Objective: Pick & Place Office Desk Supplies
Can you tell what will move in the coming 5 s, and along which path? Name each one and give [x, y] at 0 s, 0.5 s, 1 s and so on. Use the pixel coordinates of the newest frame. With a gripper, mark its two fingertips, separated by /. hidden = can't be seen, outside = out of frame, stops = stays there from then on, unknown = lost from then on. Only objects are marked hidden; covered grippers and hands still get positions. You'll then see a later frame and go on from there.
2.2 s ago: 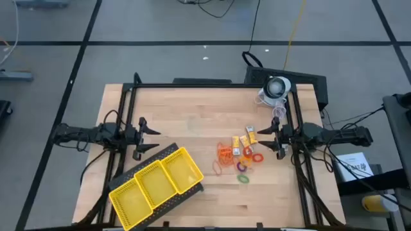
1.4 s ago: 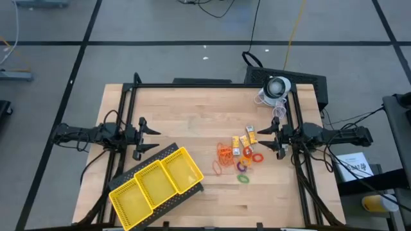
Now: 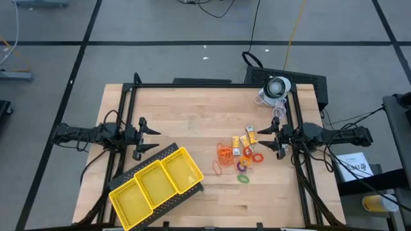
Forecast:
robot's right gripper: [257, 143]/[256, 135] [257, 143]/[256, 135] [257, 143]/[256, 135] [257, 143]/[256, 135] [257, 143]/[256, 135] [257, 143]/[256, 135] [259, 138]/[258, 131] [261, 125]/[262, 119] [261, 125]/[262, 118] [249, 140]/[250, 129] [273, 147]/[276, 137]

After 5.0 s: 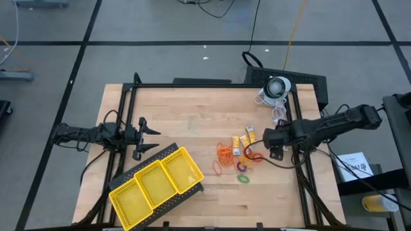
small yellow staple box: [278, 147] hidden hidden hidden hidden hidden [236, 138] [223, 128] [214, 121] [210, 119] [206, 117]
robot's left gripper: [161, 134]/[159, 145] [161, 134]/[159, 145] [161, 134]/[159, 145] [161, 134]/[159, 145] [161, 134]/[159, 145] [161, 134]/[159, 145] [158, 130]/[156, 140] [153, 118]/[153, 128] [176, 116]/[178, 128] [203, 119]/[205, 131] [202, 109]/[206, 121]
robot's right gripper: [273, 147]/[276, 137] [275, 152]/[278, 142] [274, 154]/[279, 144] [273, 152]/[275, 148] [261, 157]/[262, 154] [240, 154]/[240, 150] [229, 144]/[228, 139] [223, 127]/[223, 122] [208, 119]/[208, 114] [205, 118]/[205, 113] [204, 119]/[204, 114]

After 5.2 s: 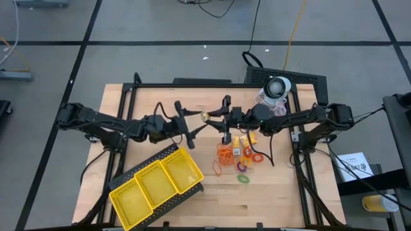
small yellow staple box: [205, 117] [200, 122] [195, 127] [190, 133] [148, 175] [142, 183] [136, 191] [133, 198] [134, 203] [135, 207] [135, 207]
robot's left gripper: [204, 112]/[208, 124] [209, 118]/[210, 131] [209, 123]/[210, 128] [193, 132]/[193, 137] [151, 179]/[146, 184] [141, 204]/[140, 207] [125, 209]/[122, 213] [135, 198]/[134, 203] [133, 200]/[130, 206] [126, 202]/[119, 216] [141, 177]/[131, 193]
robot's right gripper: [204, 120]/[204, 114] [204, 126]/[204, 121] [204, 126]/[204, 121] [217, 129]/[216, 119] [222, 130]/[222, 122] [222, 130]/[222, 121] [222, 130]/[222, 121] [222, 130]/[222, 121] stops

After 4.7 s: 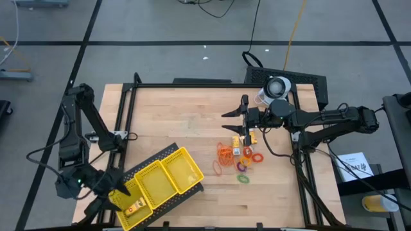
yellow box with white end: [252, 135] [252, 135] [252, 135] [252, 135] [252, 135] hidden hidden [232, 119] [216, 113] [210, 112] [209, 112]
robot's left gripper: [131, 196]/[122, 211] [147, 138]/[147, 156] [169, 130]/[171, 145] [177, 110]/[181, 121] [164, 98]/[170, 106] [163, 98]/[170, 106] [163, 99]/[170, 106] [172, 101]/[176, 106] [184, 108]/[187, 114] [198, 106]/[202, 112] [202, 107]/[207, 113]
robot's right gripper: [222, 125]/[222, 116] [230, 127]/[229, 118] [238, 133]/[238, 126] [242, 127]/[244, 120] [248, 133]/[253, 126] [250, 139]/[256, 134] [251, 138]/[256, 135] [229, 122]/[232, 118] [215, 114]/[217, 110] [210, 115]/[212, 111] [210, 115]/[212, 110]

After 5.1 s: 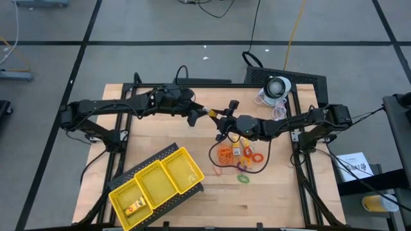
yellow box with white end: [209, 112] [207, 111] [176, 128] [149, 148] [141, 161] [140, 193] [135, 202] [132, 212] [131, 212] stops
robot's left gripper: [203, 108]/[206, 113] [203, 109]/[204, 110] [178, 117]/[178, 118] [137, 141]/[136, 142] [140, 154]/[140, 155] [138, 188]/[137, 190] [133, 193]/[133, 195] [128, 197]/[128, 201] [133, 199]/[132, 204] [138, 212]/[138, 217] [138, 213]/[138, 218]
robot's right gripper: [210, 115]/[212, 110] [210, 115]/[212, 110] [212, 120]/[215, 114] [216, 116]/[219, 109] stops

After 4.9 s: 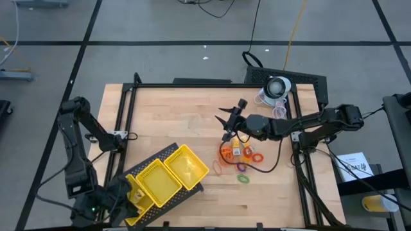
robot's left gripper: [138, 210]/[139, 215] [138, 212]/[138, 217] [150, 169]/[148, 176] [160, 131]/[161, 139] [163, 117]/[166, 124] [163, 115]/[167, 121] stops
robot's right gripper: [216, 115]/[219, 109] [214, 121]/[216, 114] [211, 144]/[211, 137] [206, 160]/[205, 152] [204, 163]/[202, 156] [203, 169]/[201, 162] [204, 171]/[201, 164] [203, 171]/[201, 164] [203, 171]/[201, 164] [203, 171]/[201, 163] [199, 171]/[197, 164]

